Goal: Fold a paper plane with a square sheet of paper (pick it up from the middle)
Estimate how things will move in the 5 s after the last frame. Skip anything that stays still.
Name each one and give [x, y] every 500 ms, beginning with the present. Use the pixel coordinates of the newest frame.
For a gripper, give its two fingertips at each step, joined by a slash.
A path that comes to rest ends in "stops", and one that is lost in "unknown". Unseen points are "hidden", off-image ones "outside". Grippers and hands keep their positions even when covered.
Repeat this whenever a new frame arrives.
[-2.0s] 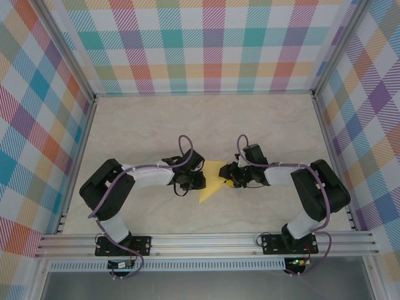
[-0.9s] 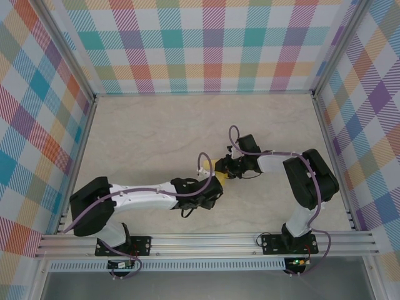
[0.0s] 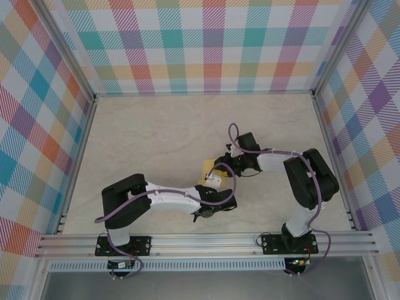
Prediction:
robot's right gripper: [212, 169]/[216, 172] [213, 170]/[215, 171] [213, 170]/[215, 172] [214, 170]/[215, 171] [214, 170]/[215, 171] [214, 170]/[215, 171] [214, 170]/[215, 171] [214, 170]/[217, 172] [220, 167]/[226, 170] [221, 173]/[225, 175] [213, 178]/[214, 178]

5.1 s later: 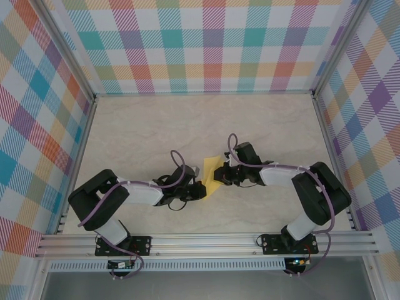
robot's right gripper: [212, 179]/[212, 179] [207, 175]/[208, 176] [207, 176]/[208, 177] [206, 175]/[207, 176] [207, 175]/[209, 176] [206, 173]/[207, 174] [209, 174]/[210, 175] stops

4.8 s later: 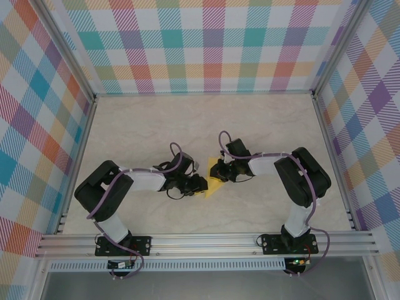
robot's left gripper: [204, 191]/[208, 189] [204, 192]/[207, 191] [203, 194]/[207, 194] [209, 184]/[211, 183] [210, 187]/[212, 186] [207, 192]/[209, 191] [203, 191]/[205, 190] [212, 189]/[214, 188] [211, 192]/[213, 191] [208, 197]/[209, 196] [196, 202]/[198, 202]

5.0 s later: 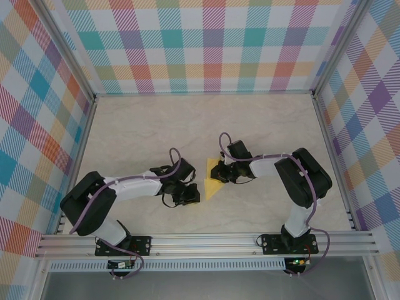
robot's left gripper: [196, 202]/[198, 202] [210, 190]/[213, 189] [209, 196]/[211, 195] [202, 196]/[203, 196] [210, 183]/[211, 183] [210, 186]/[210, 186] stops
robot's right gripper: [211, 178]/[212, 178] [211, 178]/[212, 178] [211, 178]/[212, 178] [211, 178]/[212, 178] [212, 177]/[212, 178] [212, 177]/[213, 177] [214, 169]/[214, 169] [213, 176]/[213, 176] [218, 167]/[218, 167] [225, 159]/[225, 159] [229, 148]/[229, 149]

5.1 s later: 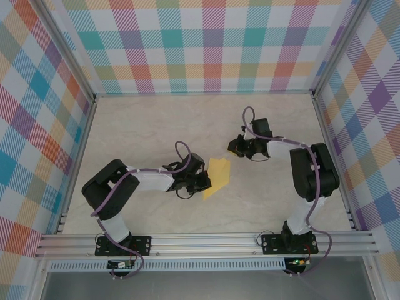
robot's left gripper: [208, 186]/[208, 186] [208, 186]/[208, 186] [208, 186]/[208, 186] [208, 186]/[208, 186] [209, 186]/[209, 186] [209, 187]/[209, 187] [202, 189]/[203, 189] [212, 188]/[214, 187] [206, 197]/[208, 197] [194, 203]/[196, 202] [189, 191]/[193, 189]
robot's right gripper: [227, 149]/[227, 150] [216, 169]/[216, 169] [221, 166]/[221, 166] [226, 159]/[226, 159] [222, 153]/[223, 153] [218, 168]/[218, 168] [218, 168]/[218, 168] [218, 168]/[218, 168] [218, 168]/[218, 168] [218, 168]/[218, 168] [218, 178]/[218, 178]

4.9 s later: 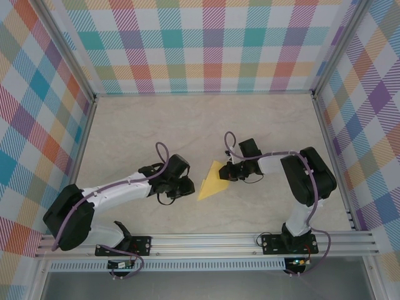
yellow folded paper: [216, 179] [216, 179] [216, 179] [216, 179] [216, 179] [216, 179] [216, 178] [216, 177] [217, 170] [218, 163] [217, 174]
robot's left gripper: [188, 192]/[192, 190] [203, 175]/[209, 174] [201, 179]/[207, 180] [201, 182]/[206, 182] [201, 182]/[206, 182] [201, 182]/[205, 182] [201, 182]/[205, 182] [201, 182]/[205, 182] [201, 182]/[205, 182] [183, 174]/[189, 173] [152, 174]/[161, 169]
robot's right gripper: [218, 177]/[218, 177] [223, 173]/[228, 175] [223, 179]/[229, 184] [222, 184]/[227, 189] [222, 184]/[226, 188] [221, 180]/[225, 184] [218, 176]/[223, 181] [213, 174]/[218, 178] [213, 174]/[216, 176] [218, 160]/[219, 160] [238, 163]/[239, 163]

